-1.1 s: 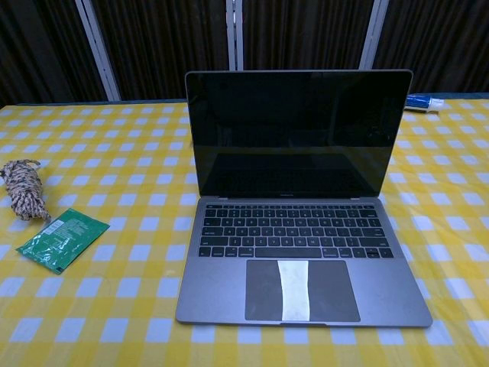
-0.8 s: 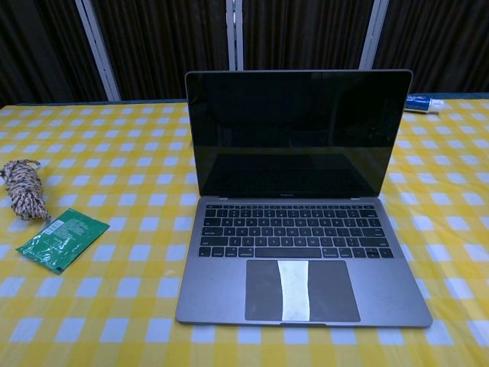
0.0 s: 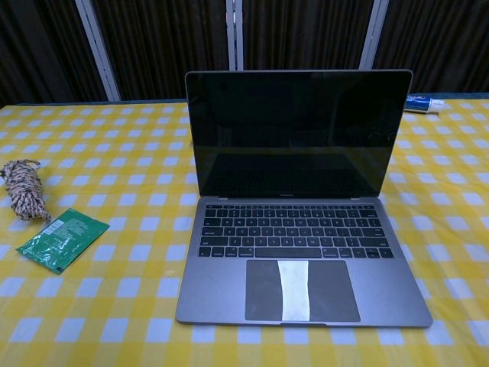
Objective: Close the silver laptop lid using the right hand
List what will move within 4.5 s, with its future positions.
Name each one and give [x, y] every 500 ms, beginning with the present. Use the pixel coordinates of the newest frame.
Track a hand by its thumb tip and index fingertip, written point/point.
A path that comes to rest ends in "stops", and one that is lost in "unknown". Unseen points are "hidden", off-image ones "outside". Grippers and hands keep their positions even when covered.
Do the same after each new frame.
silver laptop: [299, 198] [299, 198] [299, 198] [299, 203] [300, 228] [302, 254] [302, 262] stops
five-fingered robot hand: outside [410, 9]/[345, 15] [378, 50]/[329, 61] [377, 53]/[322, 76] [381, 86]/[315, 117] [382, 158]/[311, 188] [388, 225]/[323, 247] [398, 259]/[337, 272] [400, 216]/[330, 226] outside

